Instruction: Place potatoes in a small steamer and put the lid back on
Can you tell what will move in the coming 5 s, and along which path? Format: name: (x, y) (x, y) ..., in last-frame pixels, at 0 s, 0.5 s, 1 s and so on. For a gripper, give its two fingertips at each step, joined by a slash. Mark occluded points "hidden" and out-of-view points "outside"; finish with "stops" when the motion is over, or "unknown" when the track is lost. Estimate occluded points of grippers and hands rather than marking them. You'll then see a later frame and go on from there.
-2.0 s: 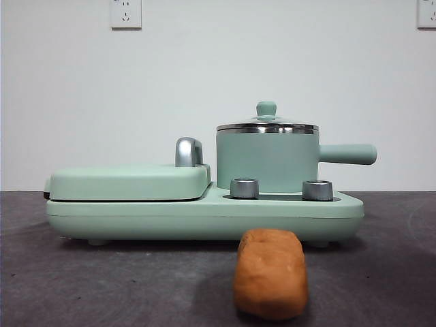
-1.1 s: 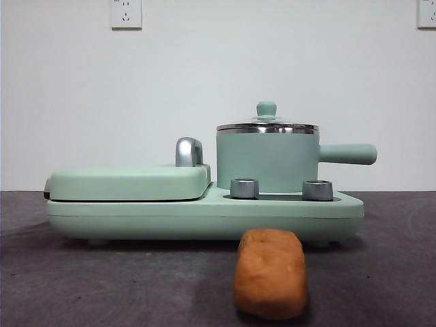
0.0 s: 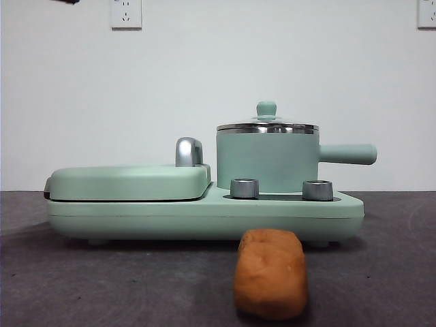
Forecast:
left gripper: (74, 3)/(79, 1) (67, 22)/(72, 19) (122, 16)/(127, 13) (199, 38)/(239, 7) (245, 72)/(285, 53) (252, 103)/(293, 92) (257, 109)/(293, 102) (260, 109)/(286, 106) (259, 115)/(285, 114) (263, 114)/(280, 112) (262, 110)/(279, 108)

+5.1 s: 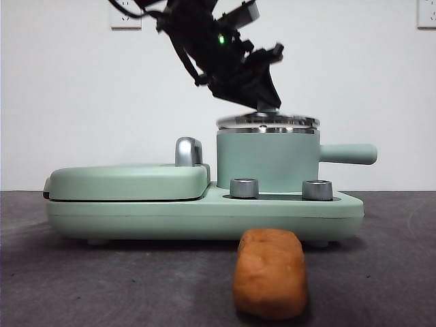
orange-brown potato: (270, 275) (270, 275) (270, 275) (271, 275) (279, 260) (273, 83) hidden hidden hidden hidden hidden
glass lid with green knob: (268, 116) (246, 25) (195, 5) (173, 10) (172, 10) (168, 12) (169, 12) (169, 12) (173, 15) (219, 55) (261, 97)
left gripper: (262, 109)/(279, 108) (238, 10)/(258, 7) outside outside outside outside outside outside outside (213, 40)/(232, 33) (256, 84)/(274, 81)
right gripper: outside outside (305, 52)/(382, 115) (243, 195)/(338, 218) (246, 256)/(301, 245) (254, 81)/(292, 79) (259, 105)/(290, 103) (257, 130)/(285, 129) (268, 36)/(308, 48) outside outside

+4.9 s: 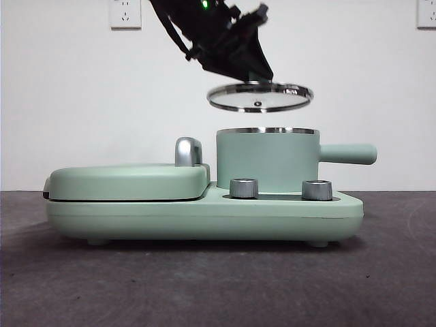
glass lid with green knob: (260, 95) (268, 109) (270, 119) (271, 119) (266, 121) stops
left gripper: (254, 82)/(272, 79) (263, 98)/(280, 96) (264, 109)/(282, 108) (265, 111)/(282, 110) (260, 114)/(277, 113) (259, 114)/(279, 112) (248, 90)/(279, 81) outside outside outside outside

